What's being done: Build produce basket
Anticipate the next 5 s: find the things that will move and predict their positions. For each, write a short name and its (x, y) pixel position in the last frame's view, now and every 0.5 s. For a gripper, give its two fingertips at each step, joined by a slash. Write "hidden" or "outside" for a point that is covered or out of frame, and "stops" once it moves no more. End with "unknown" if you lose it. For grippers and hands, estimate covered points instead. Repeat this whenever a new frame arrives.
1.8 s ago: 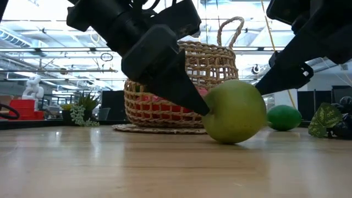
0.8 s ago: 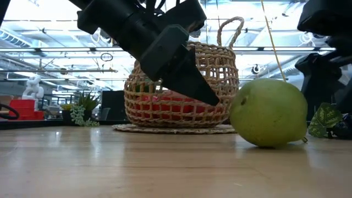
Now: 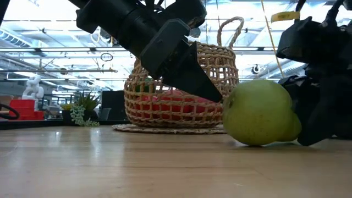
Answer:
yellow-green pear: (261, 113) (256, 114) (235, 33) hidden hidden hidden hidden hidden hidden hidden hidden
robot's left gripper: (213, 95)/(219, 98) (212, 94)/(216, 97) outside outside outside outside outside outside outside outside outside
robot's right gripper: (305, 144)/(291, 139) (298, 138)/(296, 137) (274, 70)/(273, 70) outside outside outside outside outside outside outside outside

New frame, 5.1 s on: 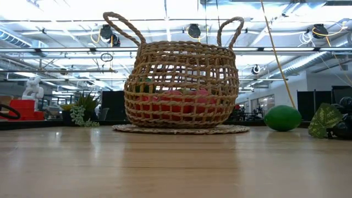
yellow-green pear: hidden hidden hidden hidden hidden hidden hidden (176, 19) (180, 31) (183, 38) (174, 71)
robot's right gripper: outside outside outside outside outside outside outside (193, 26)/(194, 26) (197, 40)/(198, 40) (200, 47)/(201, 47) (199, 48)/(201, 48)

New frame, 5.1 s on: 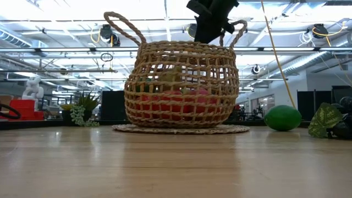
yellow-green pear: (172, 79) (171, 87) stops
dark green lime: (283, 118) (283, 118) (283, 118) (283, 118) (283, 118) (283, 118) (283, 118) (283, 118) (283, 118) (285, 118) (291, 118)
robot's right gripper: (197, 47)/(200, 47) (183, 8)/(188, 13) outside outside (278, 42)/(273, 44) (277, 50)/(275, 51) (271, 74)/(271, 66) (272, 91)/(269, 84) (272, 102)/(270, 96) (277, 108)/(275, 103) (283, 120)/(279, 113)

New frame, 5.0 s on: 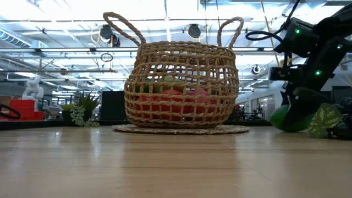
dark green lime: (291, 118) (283, 98) (275, 78) (267, 58) (264, 20) (265, 1) hidden hidden hidden hidden hidden
robot's right gripper: (283, 120)/(279, 113) (276, 113)/(276, 112) (266, 86)/(265, 95) (257, 48)/(250, 63) (256, 6)/(244, 27) outside outside outside outside outside outside

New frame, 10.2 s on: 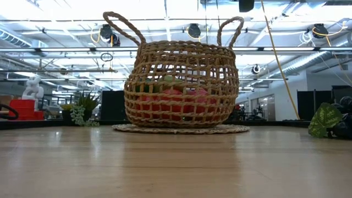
dark green lime: hidden hidden hidden (183, 1) (188, 29) (196, 72) (196, 82) (194, 84) stops
robot's left gripper: outside outside outside outside (187, 32)/(198, 22) (187, 49)/(200, 43) (186, 29)/(199, 17) outside outside outside outside

